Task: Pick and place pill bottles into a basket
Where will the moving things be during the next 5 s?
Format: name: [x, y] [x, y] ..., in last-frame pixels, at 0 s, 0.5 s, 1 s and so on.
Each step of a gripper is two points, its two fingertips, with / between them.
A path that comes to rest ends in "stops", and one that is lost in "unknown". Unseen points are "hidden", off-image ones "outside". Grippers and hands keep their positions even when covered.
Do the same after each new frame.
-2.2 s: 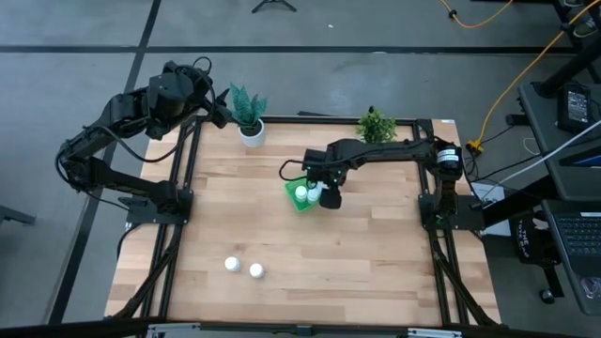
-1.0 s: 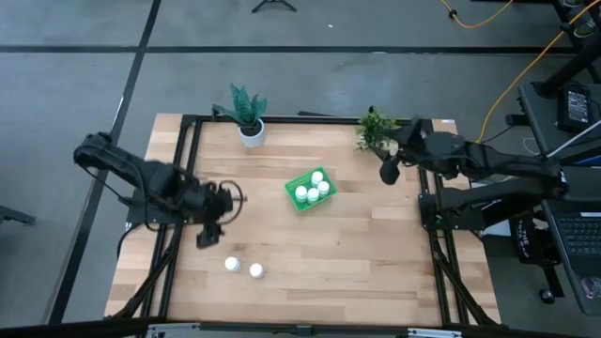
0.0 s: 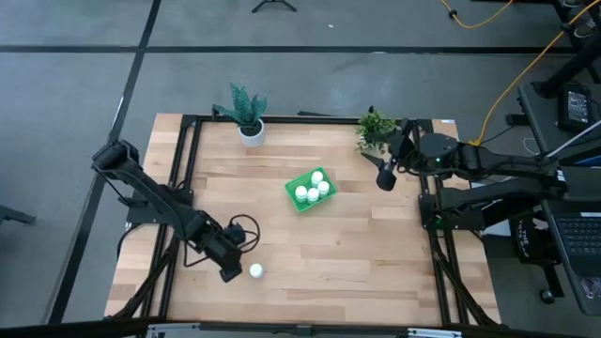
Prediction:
white pill bottle: hidden hidden hidden hidden [270, 191] [279, 179] [296, 177] [311, 179] stops
robot's left gripper: [228, 249]/[238, 269] [228, 252]/[237, 272] [231, 258]/[234, 267] [242, 238]/[245, 248] [259, 194]/[261, 204] [272, 171]/[272, 181] [304, 167]/[302, 177] [307, 174]/[305, 183] stops
robot's right gripper: [361, 153]/[367, 137] [360, 154]/[367, 138] [360, 154]/[367, 138] [360, 155]/[366, 139] [359, 157]/[365, 141] [358, 157]/[365, 142] [349, 161]/[355, 146] [369, 149]/[377, 135] [376, 145]/[385, 131] stops

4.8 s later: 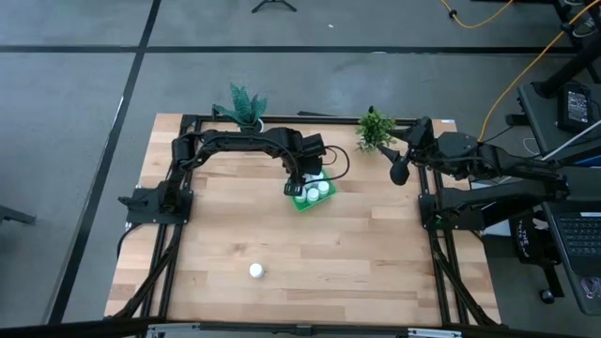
robot's left gripper: [304, 176]/[302, 184] [304, 173]/[302, 184] [303, 170]/[302, 182] [288, 141]/[291, 154] [252, 131]/[261, 144] [213, 146]/[220, 159] [191, 157]/[185, 169] [219, 213]/[212, 224] [235, 212]/[231, 220] [235, 213]/[233, 220] [237, 204]/[235, 211]
robot's right gripper: [376, 146]/[385, 131] [376, 146]/[385, 132] [376, 146]/[385, 132] [362, 171]/[365, 153] [325, 188]/[324, 163] [287, 210]/[282, 180] [265, 223]/[265, 193] [268, 223]/[271, 193] [268, 228]/[272, 199] [275, 239]/[277, 209] [288, 259]/[289, 229]

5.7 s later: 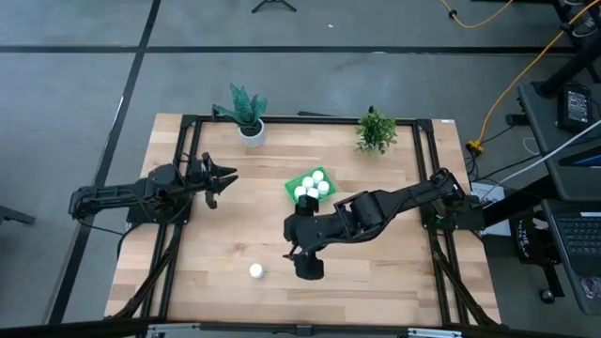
robot's left gripper: [237, 170]/[238, 176] [238, 175]/[239, 182] [239, 181]/[239, 188] [239, 181]/[239, 188] [243, 190]/[243, 197] [238, 183]/[237, 191] stops
robot's right gripper: [285, 258]/[286, 227] [285, 259]/[286, 228] [285, 257]/[285, 226] [283, 256]/[283, 225] [282, 257]/[283, 226] [282, 258]/[283, 227] [282, 258]/[283, 227] [282, 258]/[283, 227] [267, 273]/[267, 245] [255, 278]/[258, 253] [257, 279]/[261, 255]

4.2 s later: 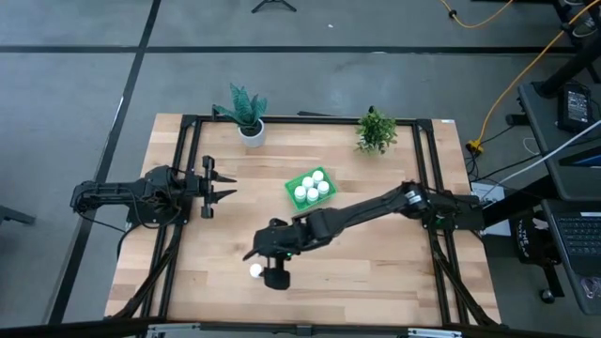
robot's right gripper: [261, 277]/[263, 251] [254, 278]/[258, 254] [253, 280]/[256, 255] [251, 285]/[253, 260] [254, 283]/[255, 262] [255, 279]/[256, 267] [254, 273]/[255, 264] [263, 248]/[265, 238] [287, 205]/[290, 195] [291, 199]/[293, 189] [293, 208]/[294, 198]

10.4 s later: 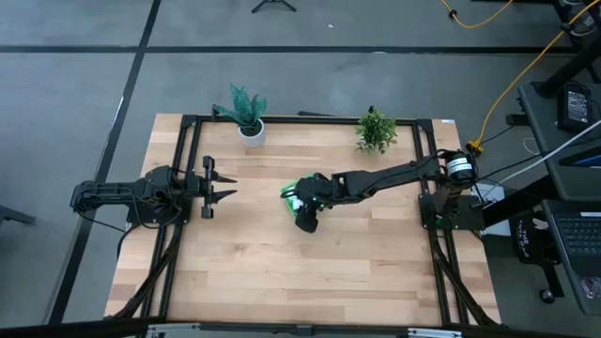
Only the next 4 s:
robot's right gripper: [295, 211]/[299, 200] [283, 214]/[288, 200] [310, 199]/[311, 181] [370, 185]/[369, 170] [372, 209]/[369, 197] [380, 203]/[377, 191] stops

